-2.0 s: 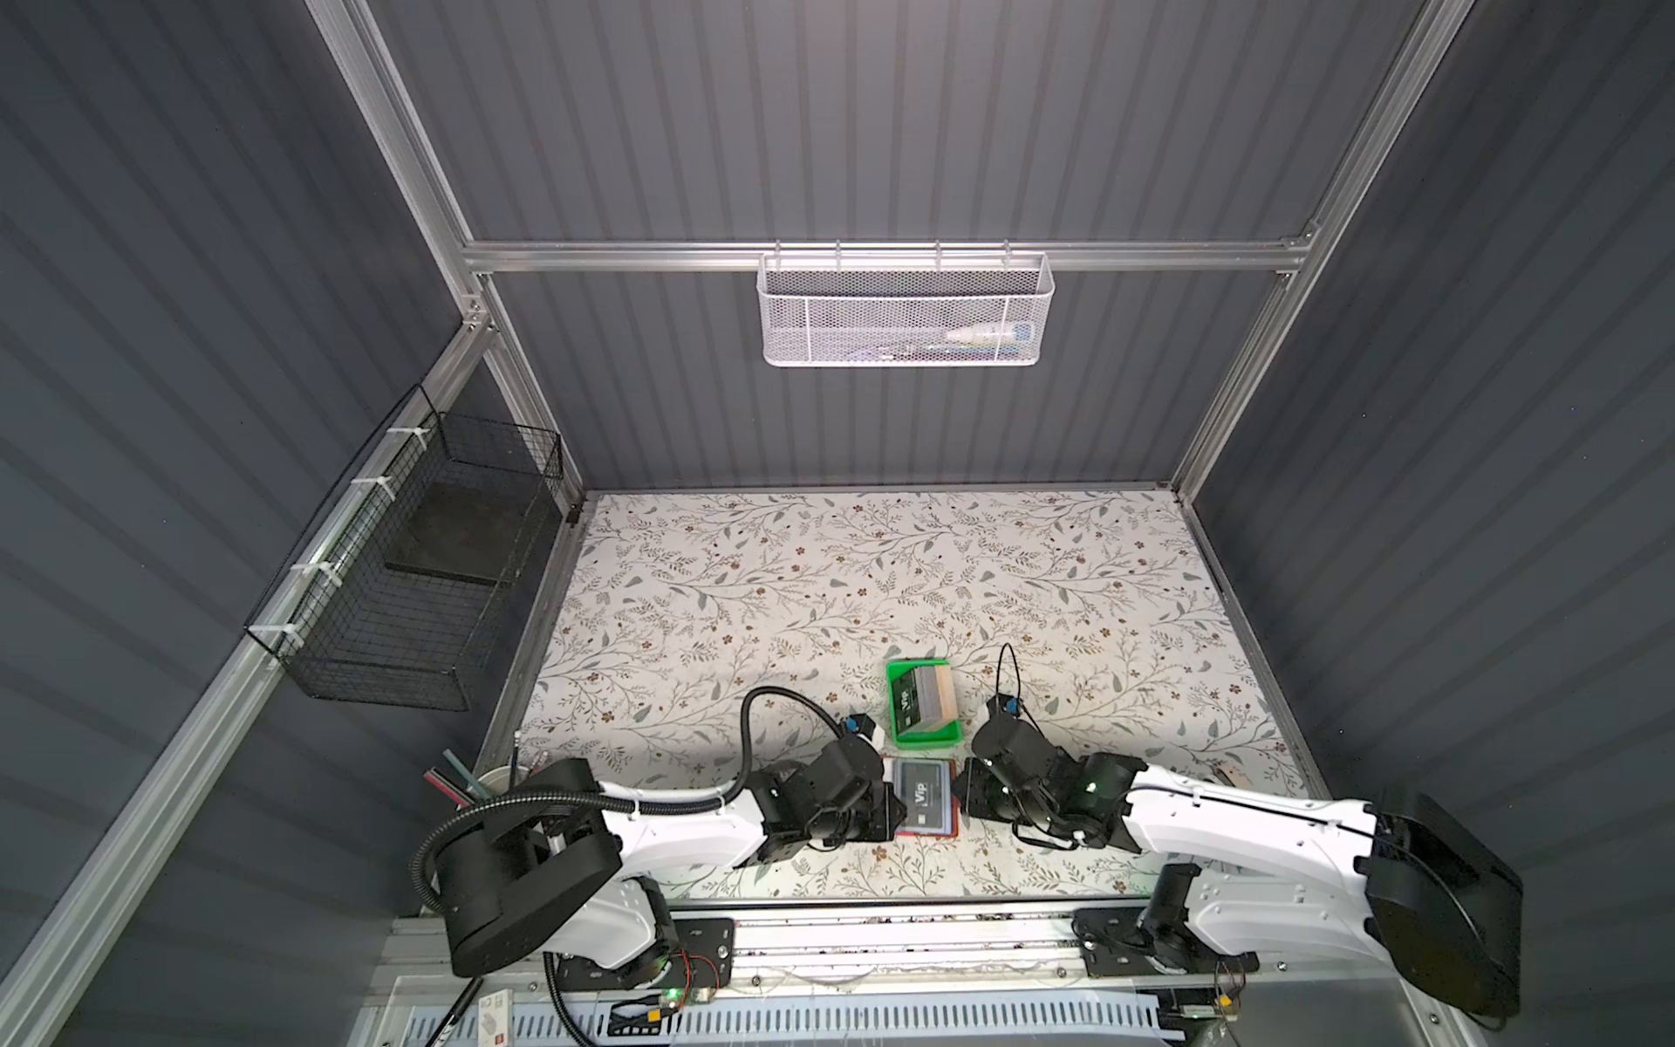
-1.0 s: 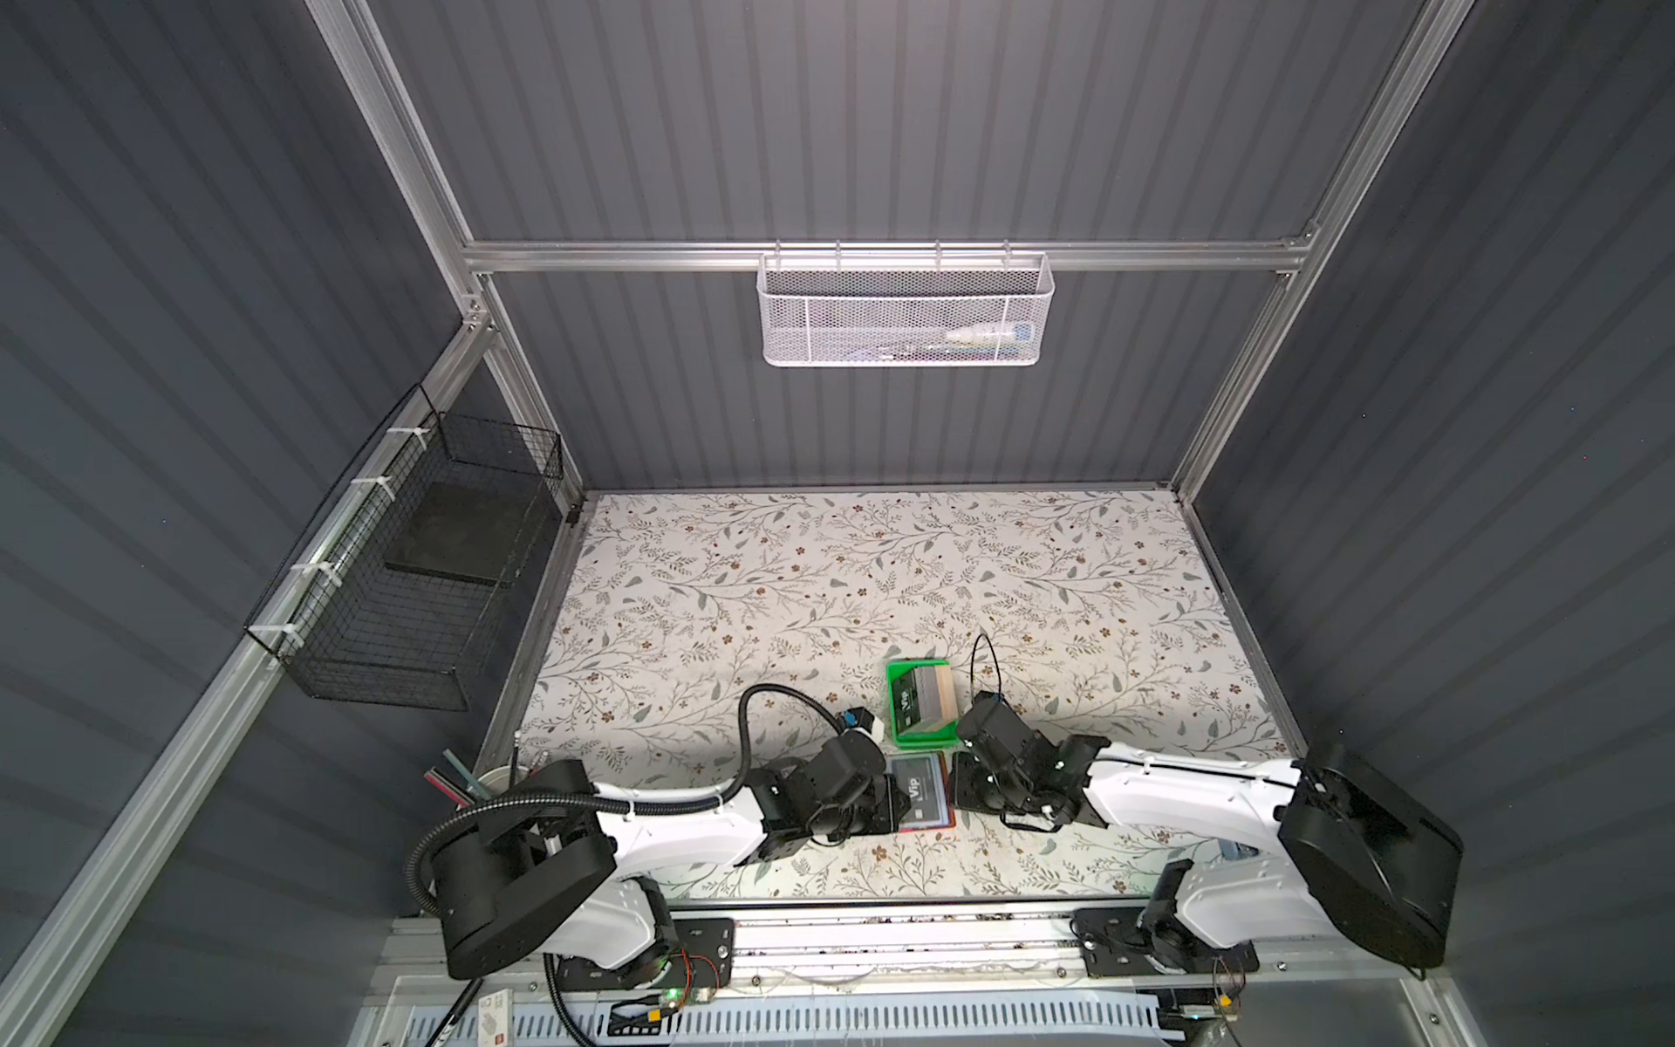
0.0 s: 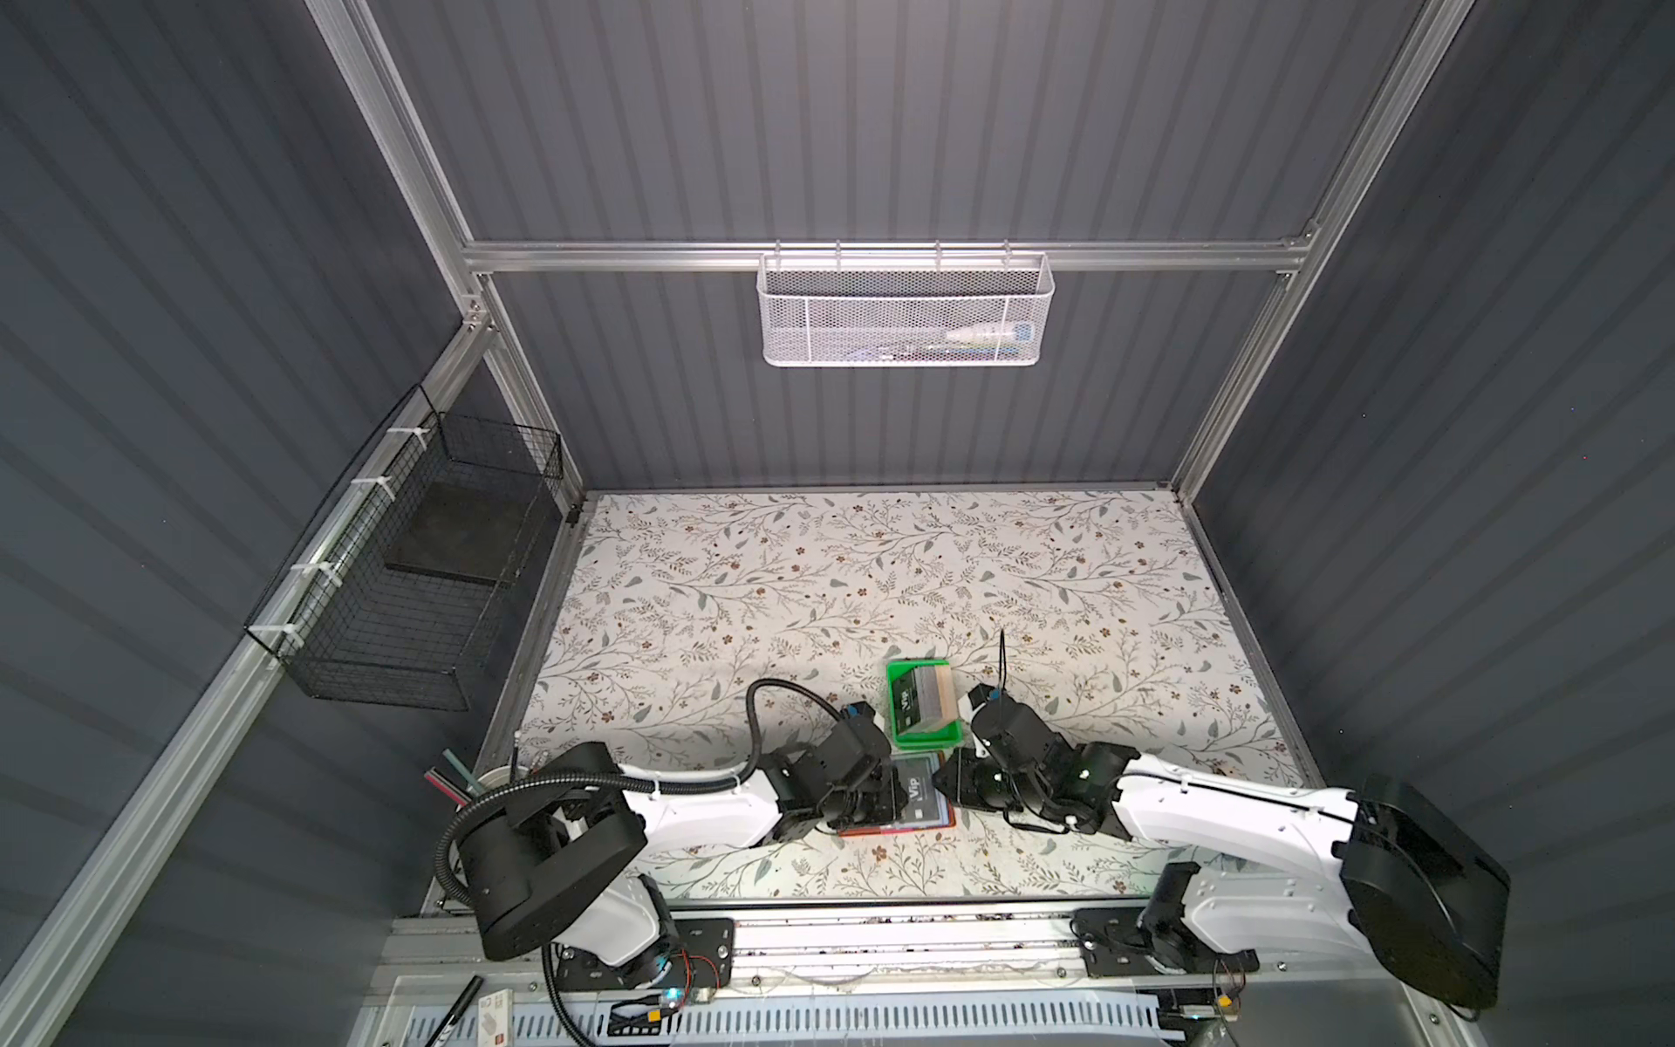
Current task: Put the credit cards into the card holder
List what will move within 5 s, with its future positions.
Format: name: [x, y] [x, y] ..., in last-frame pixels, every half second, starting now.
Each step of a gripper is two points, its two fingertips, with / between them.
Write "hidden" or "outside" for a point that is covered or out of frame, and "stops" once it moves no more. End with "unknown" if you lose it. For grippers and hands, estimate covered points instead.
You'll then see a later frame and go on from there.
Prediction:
robot's left gripper: [900, 800]/[906, 799] [896, 801]/[902, 800] [894, 802]/[898, 802] [896, 802]/[898, 802] [898, 801]/[899, 801] [899, 802]/[899, 802] [899, 801]/[903, 800] [860, 765]/[870, 762] [833, 767]/[846, 763] [852, 747]/[865, 745] [886, 704]/[897, 702]
robot's right gripper: [933, 776]/[940, 777] [932, 777]/[940, 778] [931, 779]/[940, 781] [921, 781]/[933, 783] [923, 782]/[940, 785] [924, 785]/[938, 787] [915, 790]/[931, 791] [886, 778]/[907, 778] [872, 773]/[897, 771] [898, 748]/[932, 746] [940, 706]/[985, 709]

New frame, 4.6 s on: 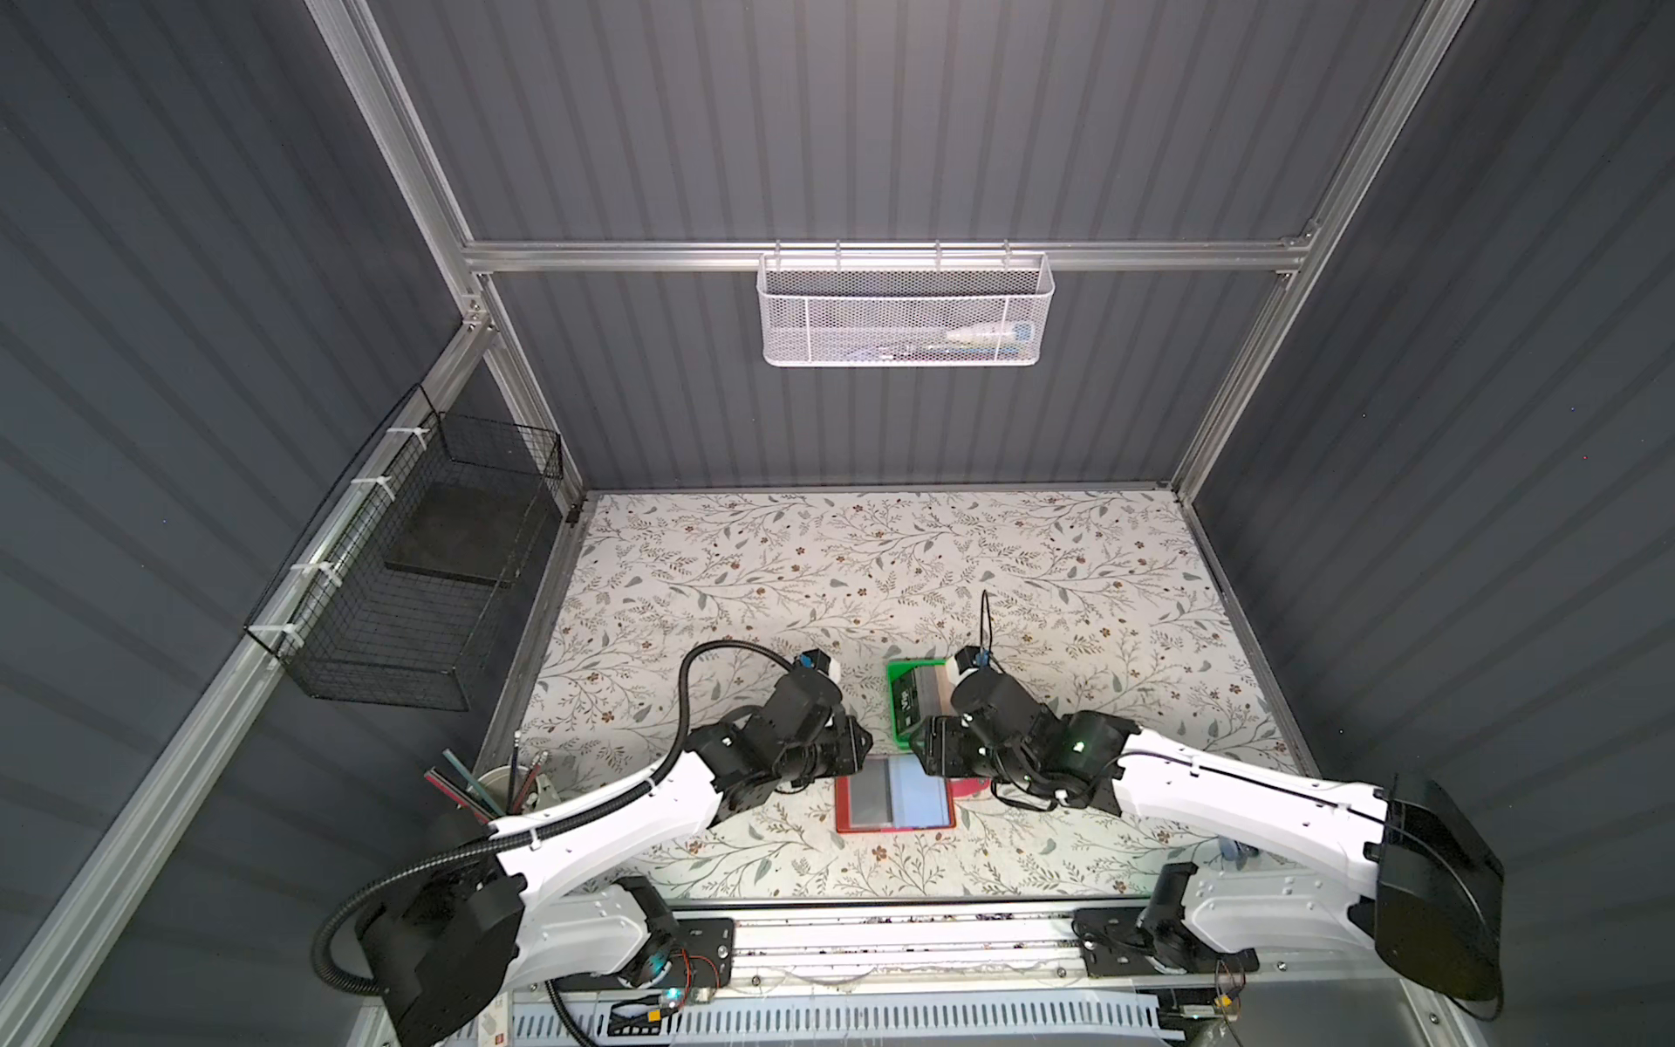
robot's left gripper: [858, 742]/[871, 740] [886, 705]/[898, 703] [905, 690]/[911, 690] [904, 698]/[909, 697] stops
robot's right gripper: [910, 739]/[947, 738] [941, 706]/[987, 708] [922, 707]/[968, 709] [915, 704]/[960, 705] [917, 704]/[962, 706] [922, 692]/[967, 695] [932, 684]/[970, 686] [933, 685]/[947, 688] [925, 693]/[935, 696] stops

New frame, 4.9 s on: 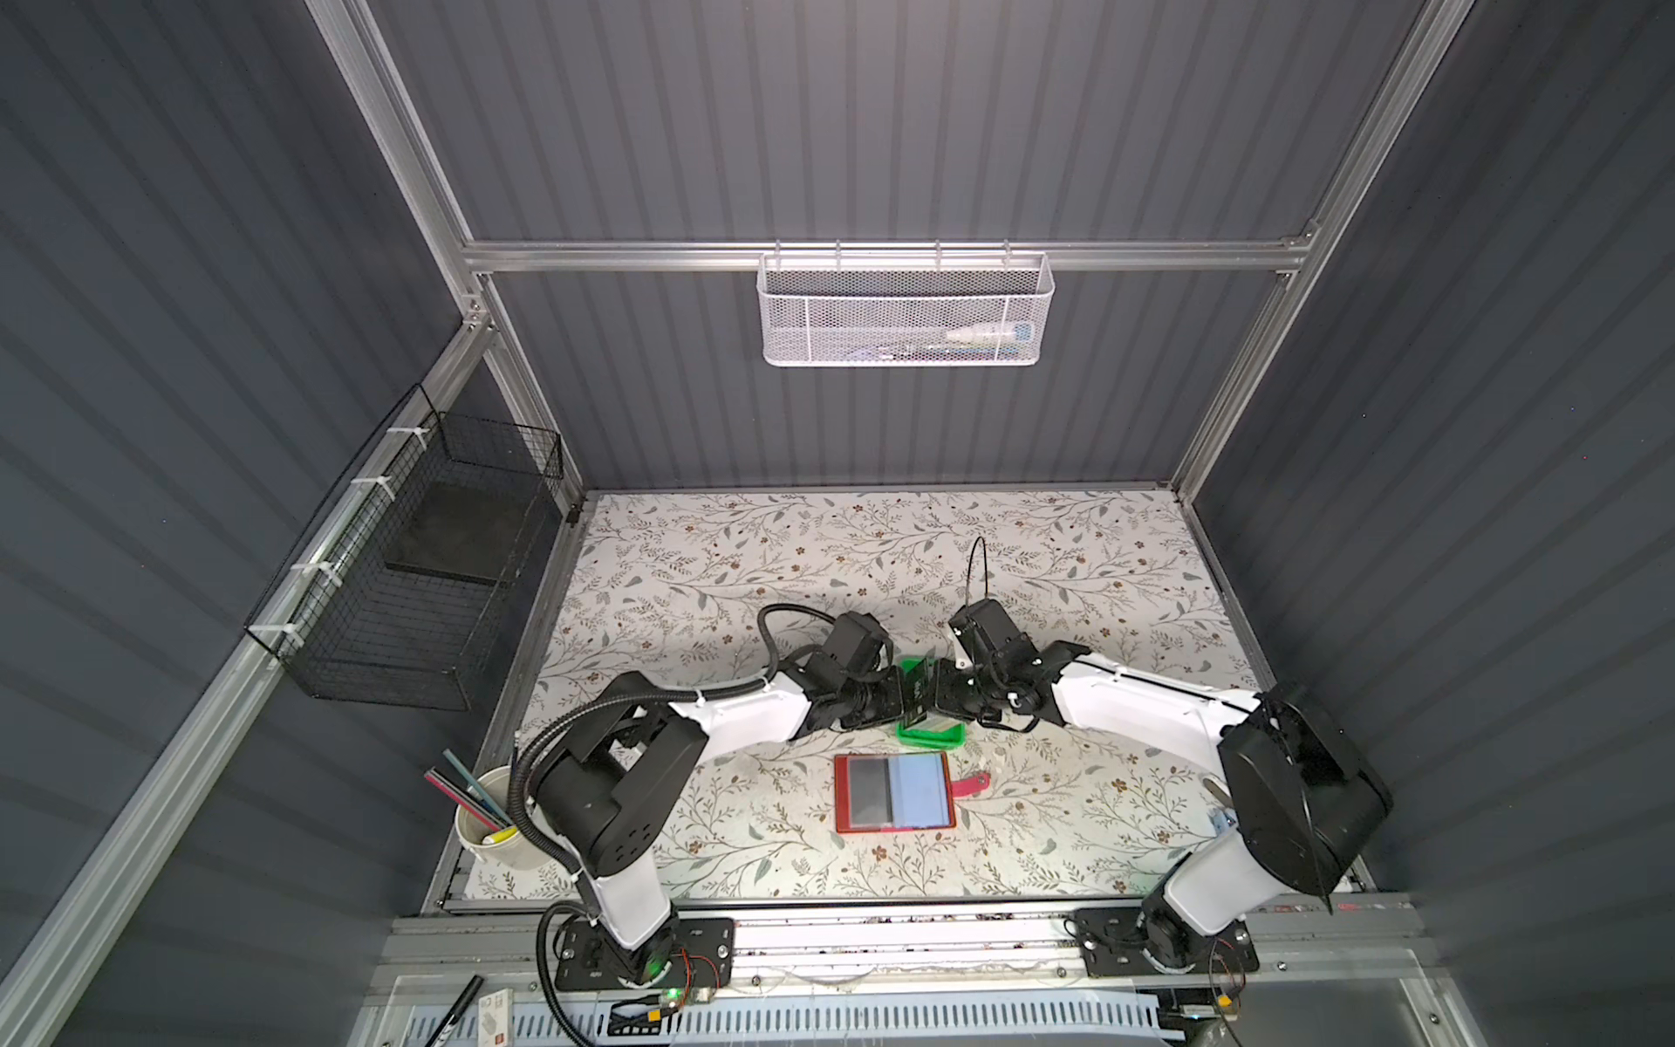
black credit card: [919, 688] [928, 687] [942, 698] [941, 717] [934, 729] [928, 730] [926, 730] [925, 732] [922, 735] [909, 749] [884, 775]
robot's left gripper: [908, 704]/[914, 703] [884, 720]/[895, 716] [875, 763]/[886, 759] [892, 766]/[900, 762] [904, 767]/[912, 765] [909, 768]/[916, 765] [911, 765]/[918, 762] [911, 759]/[914, 758] [913, 756]/[913, 756] [901, 765]/[901, 765] [880, 793]/[880, 793]
robot's right gripper: [929, 694]/[930, 694] [937, 685]/[938, 685] [970, 713]/[970, 713] [965, 742]/[965, 742] [958, 753]/[958, 753] [947, 752]/[947, 752] [946, 751]/[946, 751] [948, 759]/[948, 759] [948, 761]/[949, 761] [948, 775]/[955, 778] [954, 792]/[965, 795]

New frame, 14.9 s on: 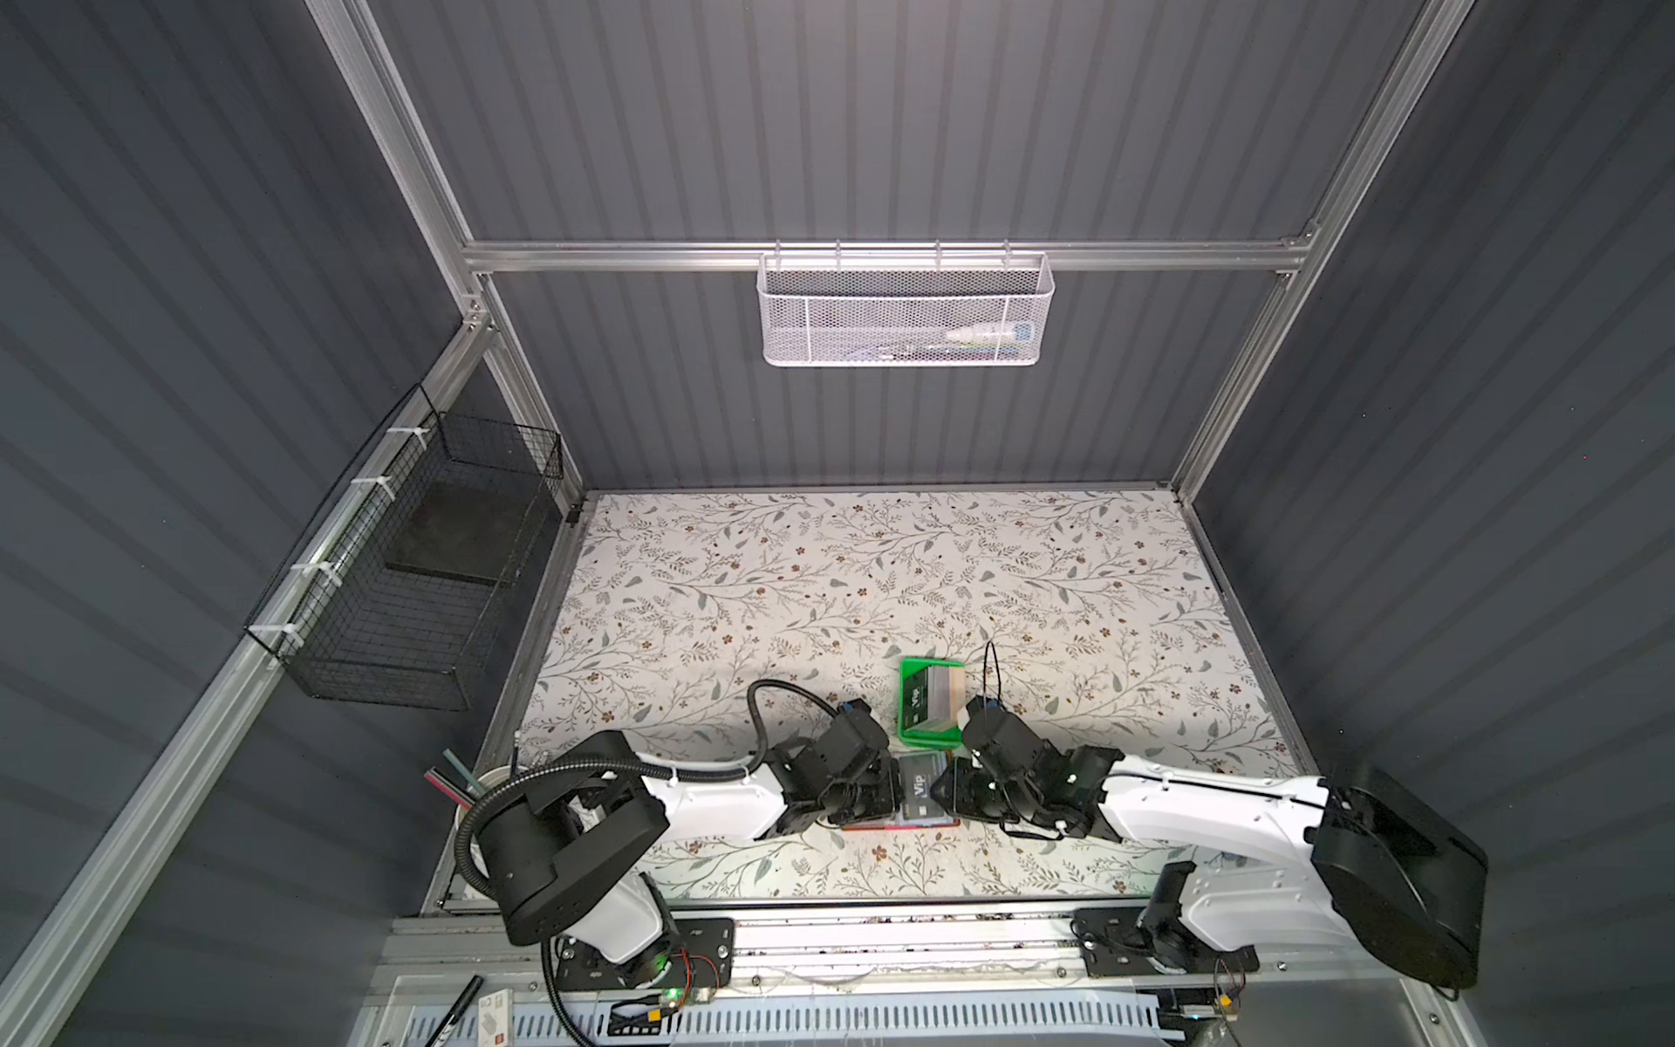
robot's left gripper: [901, 795]/[901, 795] [901, 795]/[902, 795] [902, 794]/[904, 794] [887, 788]/[893, 786] [857, 792]/[864, 789] [848, 792]/[856, 789] [867, 772]/[877, 770] [899, 739]/[910, 738] [914, 720]/[926, 719] [911, 713]/[923, 712] [900, 714]/[912, 713]
robot's right gripper: [931, 788]/[943, 790] [930, 789]/[942, 791] [926, 781]/[935, 783] [905, 772]/[915, 773] [876, 776]/[889, 776] [887, 766]/[902, 765] [928, 746]/[945, 746] [963, 725]/[981, 727] [960, 702]/[996, 707] [944, 698]/[1003, 707] [925, 688]/[981, 697]

